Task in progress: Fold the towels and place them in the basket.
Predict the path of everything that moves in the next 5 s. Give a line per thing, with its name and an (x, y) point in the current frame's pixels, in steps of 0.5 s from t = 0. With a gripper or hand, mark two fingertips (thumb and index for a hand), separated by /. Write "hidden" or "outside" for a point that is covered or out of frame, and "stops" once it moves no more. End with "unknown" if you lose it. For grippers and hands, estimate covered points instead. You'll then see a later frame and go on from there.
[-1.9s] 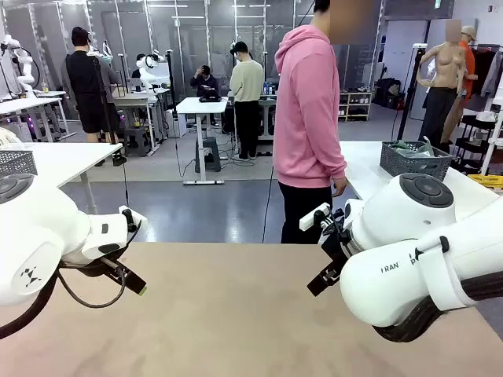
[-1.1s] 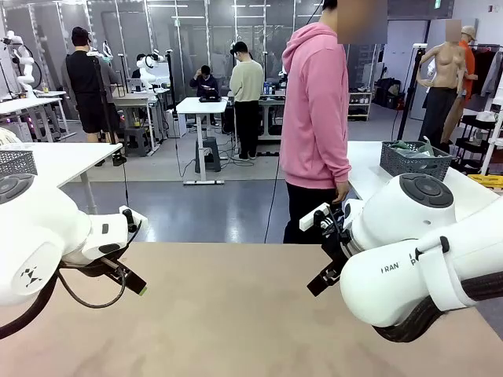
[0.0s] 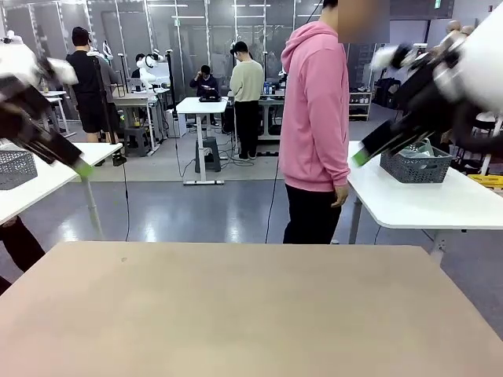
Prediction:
dark gray plastic basket: (416, 162) (416, 162) (416, 162) (402, 153) (388, 143) (380, 132) (392, 111) (399, 99) (395, 124) (403, 160) (437, 180)
light blue towel: (413, 155) (413, 155) (413, 155) (401, 146) (389, 137) (380, 130) (384, 126) (383, 138) (381, 148) stops
gray towel: (419, 156) (419, 156) (419, 156) (405, 148) (392, 139) (381, 131) (382, 128) (378, 139) (375, 149) hidden (375, 149)
green towel: (406, 150) (406, 150) (406, 150) (394, 142) (382, 134) (373, 127) (376, 120) (365, 130) (357, 139) hidden (356, 140)
beige towel: (422, 150) (422, 150) (422, 150) (409, 141) (395, 133) (384, 124) (383, 116) (369, 129) (359, 142) hidden (358, 142)
hand on the left: (345, 200)/(334, 207) (343, 195)/(332, 202) (369, 168)/(359, 176) (376, 154)/(368, 163) (383, 141)/(377, 150) (391, 126)/(387, 135) (402, 108)/(403, 116) (409, 97)/(411, 104) (403, 118)/(405, 126) (398, 156)/(396, 165) (322, 187)/(316, 195)
hand on the right: outside outside outside outside outside outside outside outside outside (394, 152)/(402, 156) (416, 159)/(426, 162)
robot's left gripper: (88, 175)/(59, 162) outside outside stops
robot's right gripper: (382, 158)/(351, 166) outside/(482, 100) outside stops

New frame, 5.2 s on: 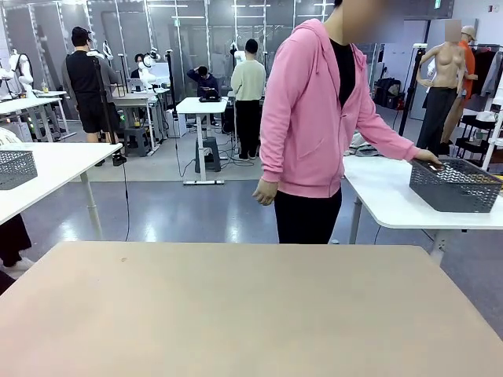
light blue towel: (380, 148) (380, 148) (380, 148) (383, 146) (393, 134) (369, 133) (263, 189) (240, 207) (229, 202) (229, 243) (229, 285)
hand on the left: (272, 198)/(264, 205) (302, 200)/(295, 207) (328, 195)/(321, 203) (345, 188)/(338, 196) (337, 180)/(332, 188) (320, 156)/(316, 165) (260, 150)/(259, 159) (193, 172)/(191, 180) (164, 148)/(159, 158) (170, 192)/(163, 200) (175, 236)/(167, 243)
hand on the right: (431, 163)/(442, 166) (394, 160)/(404, 159) (378, 154)/(388, 153) (382, 138)/(390, 139) (401, 91)/(406, 92) (368, 82)/(373, 83) (282, 134)/(283, 141) (283, 171)/(283, 178) (299, 164)/(298, 172) (298, 202)/(300, 208) (297, 240)/(302, 244)

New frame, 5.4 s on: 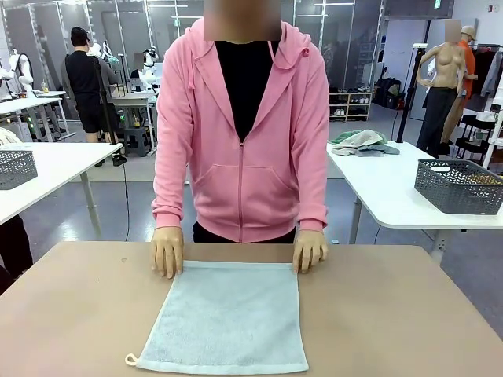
gray towel: (375, 149) (375, 149) (375, 149) (375, 149) (375, 149) (375, 149) (376, 141) (379, 124) (376, 110) (371, 127) (372, 143)
hand on the left: (180, 271)/(171, 277) (179, 249)/(174, 256) (187, 232)/(185, 241) (231, 236)/(226, 245) (284, 218)/(277, 225) (324, 195)/(318, 202) (328, 192)/(322, 199) (347, 177)/(342, 185) (372, 143)/(369, 153) (385, 126)/(385, 134) (388, 119)/(389, 125)
hand on the right: (296, 270)/(304, 273) (302, 233)/(307, 238) (308, 199)/(312, 206) (315, 177)/(323, 181) (331, 153)/(338, 151) (346, 147)/(353, 142) (358, 138)/(367, 132) (366, 107)/(373, 103) (368, 92)/(375, 87) (366, 112)/(375, 108) (371, 117)/(381, 115)
robot's left gripper: outside outside outside outside outside (48, 272)/(54, 227) (62, 301)/(71, 255) (69, 306)/(76, 264) (68, 305)/(75, 263) (86, 316)/(96, 272) (125, 336)/(138, 293)
robot's right gripper: outside outside outside outside (455, 145)/(438, 174) (386, 241)/(383, 284) (367, 254)/(364, 296) (366, 259)/(363, 300) (366, 258)/(363, 299) (347, 270)/(344, 312) (312, 299)/(313, 342)

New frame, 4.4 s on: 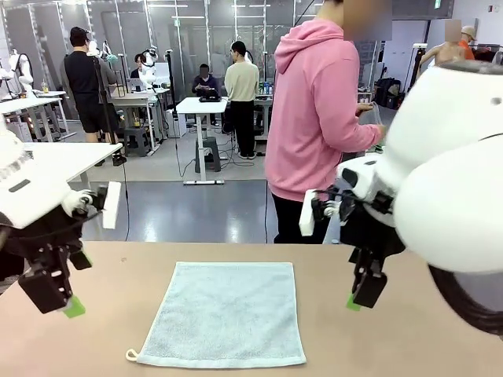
gray towel: (370, 124) (375, 140) (361, 156) (373, 147) (389, 139) (409, 139) (379, 161) (371, 168) (376, 168) (377, 169) hidden
hand on the left: (384, 127)/(384, 136) (391, 119)/(391, 126) (380, 115)/(380, 123) (396, 113)/(397, 120) (409, 112)/(411, 120) (405, 125)/(405, 133) (372, 156)/(368, 165) (378, 161)/(373, 169) (398, 159)/(394, 167) (404, 166)/(401, 174) outside
hand on the right: (365, 110)/(373, 106) (373, 118)/(383, 115) (365, 116)/(373, 115) (374, 111)/(382, 109) (381, 109)/(388, 105) (379, 112)/(386, 109) outside outside outside outside (362, 139)/(369, 140)
robot's left gripper: (79, 312)/(88, 268) (119, 332)/(131, 289) (140, 352)/(152, 311) (145, 371)/(156, 330) outside/(157, 339) outside/(153, 344) (146, 373)/(150, 359) (150, 366)/(151, 359) (150, 363)/(151, 362) (152, 359)/(152, 357) (154, 329)/(154, 327)
robot's right gripper: (356, 264)/(353, 306) (316, 294)/(316, 337) (303, 317)/(306, 360) (297, 325)/(300, 367) (297, 334)/outside (296, 338)/outside (296, 343)/outside (295, 367)/(295, 368) (294, 364)/(295, 367) (294, 359)/(294, 360) (290, 335)/(290, 337)

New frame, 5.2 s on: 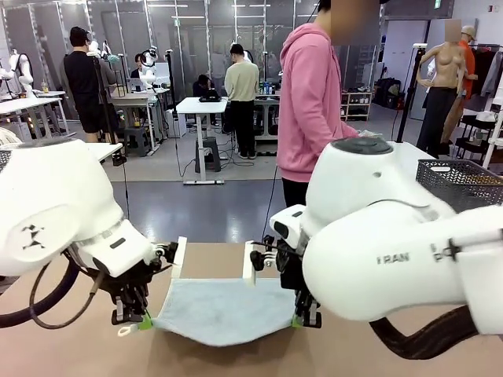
gray towel: hidden hidden hidden hidden hidden hidden (379, 174) (386, 183) (392, 191) (394, 193) (396, 196)
hand on the left: outside outside outside outside outside outside (368, 176)/(362, 181) (379, 186)/(374, 194) (378, 195)/(372, 205) (363, 200)/(356, 208) (349, 204)/(340, 211)
robot's left gripper: (147, 325)/(147, 323) (143, 324)/(143, 322) (144, 318)/(144, 317) (166, 279)/(166, 278) (173, 275)/(173, 275) (182, 272)/(182, 271) (179, 274)/(179, 273) (178, 275)/(178, 270) (179, 274)/(179, 263) (177, 275)/(177, 257) (177, 275)/(177, 257)
robot's right gripper: (296, 326)/(296, 327) (301, 323)/(301, 324) (300, 318)/(300, 319) (291, 288)/(291, 289) (294, 281)/(294, 282) (287, 279)/(287, 279) (286, 276)/(286, 277) (287, 271)/(285, 277) (289, 261)/(283, 277) stops

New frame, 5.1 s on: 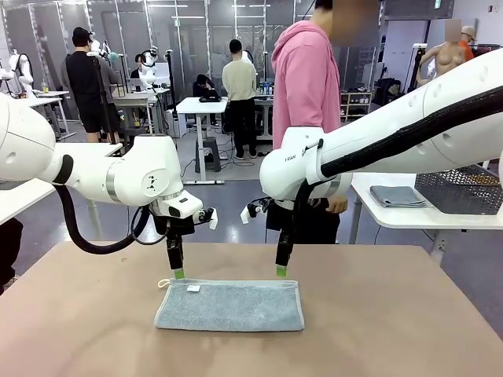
green towel: hidden hidden hidden hidden (361, 120) (363, 119) (354, 133) (346, 148) (353, 151) (377, 133) (402, 112)
hand on the left: (346, 205)/(337, 212) (332, 207)/(324, 215) (318, 210)/(311, 218) outside outside (368, 104)/(369, 114) (362, 119)/(362, 129) (357, 137)/(356, 148) (370, 147)/(367, 157) (398, 122)/(396, 131) (416, 100)/(416, 108)
hand on the right: outside outside outside outside (351, 104)/(357, 101) (358, 96)/(364, 91) (356, 102)/(362, 97) (353, 112)/(359, 108) (359, 119)/(366, 115) (374, 109)/(381, 105) (385, 95)/(391, 90)
robot's left gripper: (177, 275)/(177, 257) (177, 275)/(177, 257) (177, 275)/(177, 257) (172, 259)/(164, 243) (108, 244)/(90, 225) (60, 219)/(34, 201) (62, 223)/(36, 205) stops
robot's right gripper: (287, 259)/(281, 275) (287, 259)/(281, 275) (287, 258)/(281, 274) (298, 245)/(283, 261) (318, 260)/(289, 270) (319, 284)/(286, 284) (316, 288)/(283, 287) (317, 302)/(285, 299) (307, 309)/(282, 306) (299, 306)/(284, 304) (291, 305)/(289, 305)

